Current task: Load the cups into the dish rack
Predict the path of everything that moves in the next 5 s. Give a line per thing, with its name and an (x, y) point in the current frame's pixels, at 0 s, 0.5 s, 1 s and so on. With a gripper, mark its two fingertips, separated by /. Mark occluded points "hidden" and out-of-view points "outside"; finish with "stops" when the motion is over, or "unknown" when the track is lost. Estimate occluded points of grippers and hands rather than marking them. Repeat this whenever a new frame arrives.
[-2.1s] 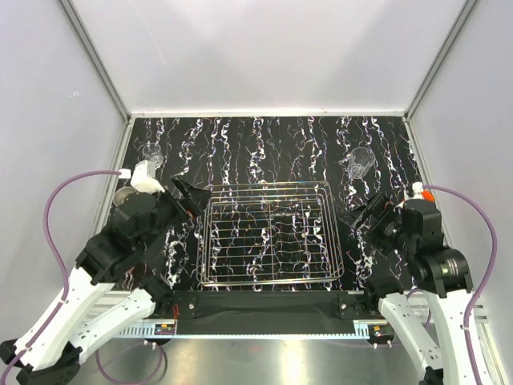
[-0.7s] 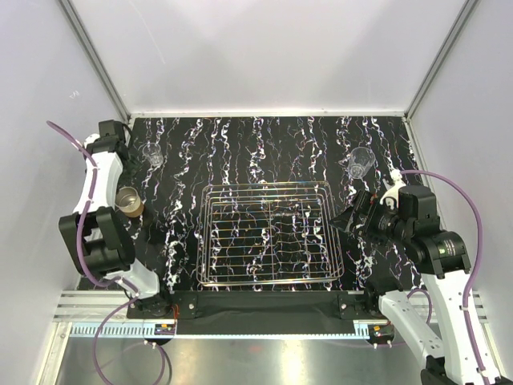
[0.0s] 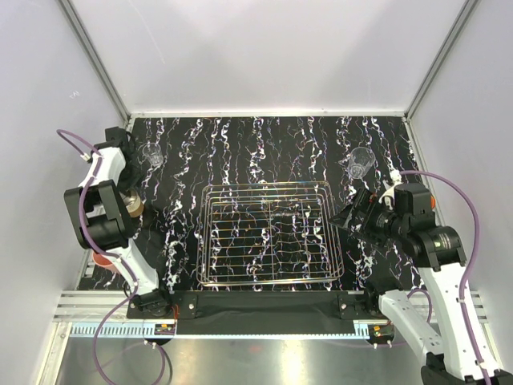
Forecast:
cream cup with brown band: (130, 202) (135, 194) (167, 169) (215, 158) (219, 170) (212, 171) (211, 173) (222, 189) (230, 201) hidden hidden
robot's left gripper: (129, 196)/(136, 187) (134, 192)/(135, 192) (162, 149)/(162, 149) (216, 161)/(216, 161) (206, 173)/(206, 173) (201, 176)/(201, 176) (200, 176)/(200, 176) (182, 200)/(188, 188) (158, 210)/(173, 195) stops
robot's right gripper: (331, 220)/(353, 232) (335, 214)/(360, 227) (316, 188)/(337, 197) (286, 174)/(294, 180) (232, 191)/(242, 190) (218, 169)/(230, 168) (219, 164)/(226, 164) (226, 164)/(242, 162) (233, 200)/(253, 192) (244, 206)/(263, 198) (248, 206)/(266, 199)

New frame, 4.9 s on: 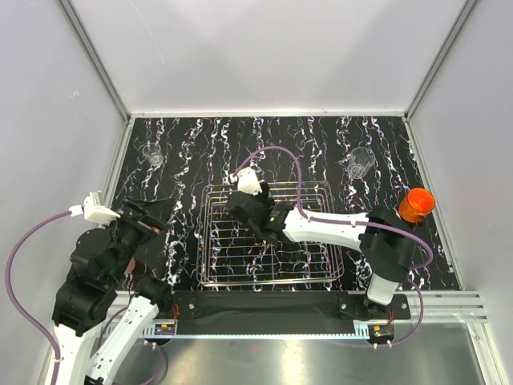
pink cup: (115, 256) (115, 256) (115, 256) (115, 256) (115, 256) (115, 256) (115, 256) (115, 256) (115, 261) (127, 238) (194, 186)
robot's left gripper: (157, 212)/(174, 198) (159, 211)/(176, 197) (159, 211)/(176, 197) (143, 217)/(167, 199) (130, 213)/(158, 192) (95, 244)/(115, 219) (101, 256)/(117, 232) (112, 255)/(121, 241) (117, 247)/(117, 247) (128, 223)/(129, 222) (187, 184)/(187, 184)
robot's right gripper: (246, 207)/(265, 199) (249, 203)/(268, 197) (246, 206)/(272, 197) (244, 198)/(273, 189) (263, 210)/(293, 205) (281, 206)/(312, 205) (281, 207)/(312, 206) (280, 211)/(310, 210) (279, 213)/(310, 212) (275, 213)/(304, 212) (270, 216)/(299, 215)

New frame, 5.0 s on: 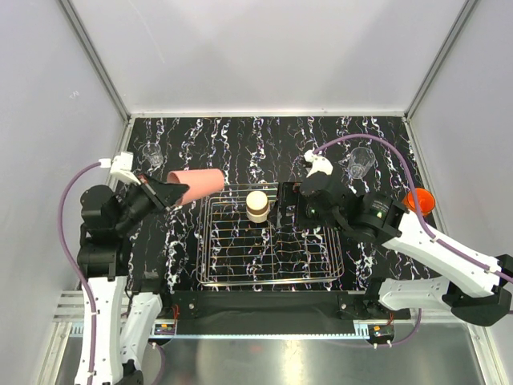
pink cup: (195, 185) (225, 190) (233, 197) (231, 204) (231, 204) (235, 198) (249, 197) (239, 231) (241, 250) (256, 261) (260, 261)
robot's left gripper: (187, 184)/(187, 184) (208, 195)/(208, 195) (207, 206)/(207, 206) (203, 215)/(203, 215) (203, 214)/(203, 215) (210, 189)/(211, 205) (160, 204)/(182, 190) (146, 213)/(171, 197) stops
robot's right gripper: (270, 216)/(299, 215) (257, 223)/(280, 217) (261, 232)/(275, 220) (251, 221)/(260, 206) (249, 214)/(256, 203) (251, 207)/(262, 197) (256, 199)/(277, 190) (239, 237)/(258, 222) (237, 259)/(254, 243) (254, 271)/(268, 255) (258, 272)/(273, 256)

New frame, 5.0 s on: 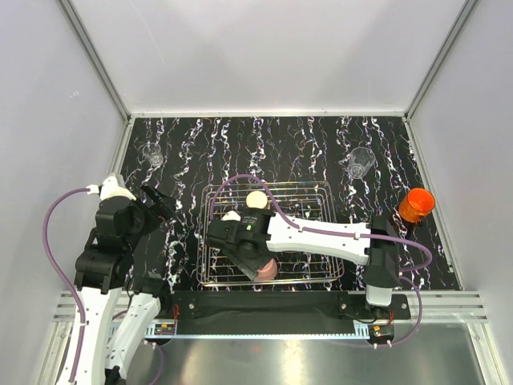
orange mug: (417, 205) (417, 205) (417, 205) (417, 205) (417, 205) (417, 205) (417, 205) (417, 205) (415, 204) (403, 185) (347, 125)
robot's left gripper: (149, 214)/(173, 199) (150, 214)/(174, 199) (149, 215)/(174, 200) (150, 216)/(174, 202) (154, 220)/(178, 206) (157, 221)/(181, 207) (162, 221)/(185, 208) (162, 221)/(185, 208) (164, 221)/(186, 209) (175, 219)/(195, 209) (200, 200)/(211, 194)
robot's right gripper: (258, 272)/(273, 256) (251, 272)/(272, 249) (277, 195)/(307, 187) (358, 165)/(384, 179) (433, 184)/(441, 204) (426, 185)/(432, 202) (418, 186)/(424, 201) (408, 184)/(414, 198) (411, 192)/(412, 194) (400, 172)/(400, 172) (352, 114)/(352, 114)

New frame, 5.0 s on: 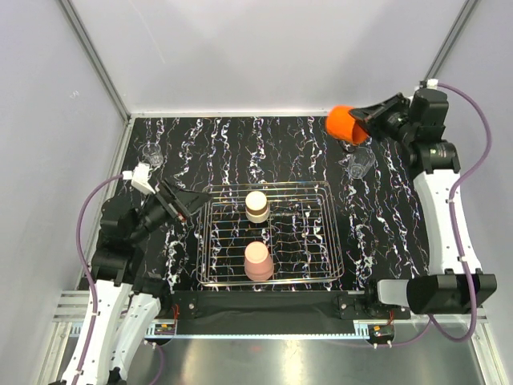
orange mug: (346, 124) (275, 158) (238, 199) (229, 205) (223, 201) (219, 198) (217, 198) (219, 200) (223, 200) (221, 197) (211, 186)
robot's left gripper: (200, 200)/(211, 194) (206, 179)/(209, 196) (213, 181)/(213, 211) (208, 187)/(212, 219) (208, 184)/(212, 213) (208, 184)/(212, 212) (208, 186)/(212, 211) (211, 188)/(214, 211) (214, 188)/(216, 208) (213, 187)/(215, 205) (195, 179)/(211, 186)
robot's right gripper: (352, 114)/(352, 114) (283, 150)/(283, 150) (243, 188)/(243, 188) (236, 193)/(236, 193) (231, 187)/(231, 187) (226, 187)/(226, 187) (224, 186)/(224, 186) (222, 182)/(224, 188) (223, 179)/(226, 189) (229, 186)/(236, 196) (300, 173)/(321, 185)

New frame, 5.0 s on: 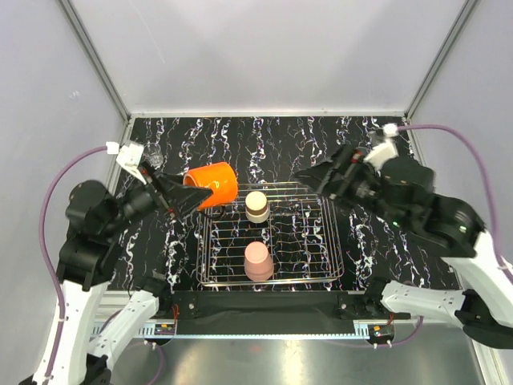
orange mug: (211, 185) (210, 204) (218, 212) (222, 211) (224, 207) (225, 205) (220, 208) stops
robot's left gripper: (196, 179)/(211, 188) (193, 199)/(216, 199) (203, 205)/(229, 205) (211, 204)/(237, 205) (211, 199)/(235, 199) (212, 198)/(237, 198) (206, 202)/(231, 202) (210, 205)/(234, 205) (213, 201)/(237, 201) (210, 200)/(236, 201) (208, 193)/(235, 194)
robot's right gripper: (295, 174)/(315, 186) (327, 178)/(357, 189) (323, 184)/(354, 194) (323, 186)/(354, 195) (324, 187)/(355, 196) (323, 189)/(354, 198) (321, 193)/(352, 202) stops

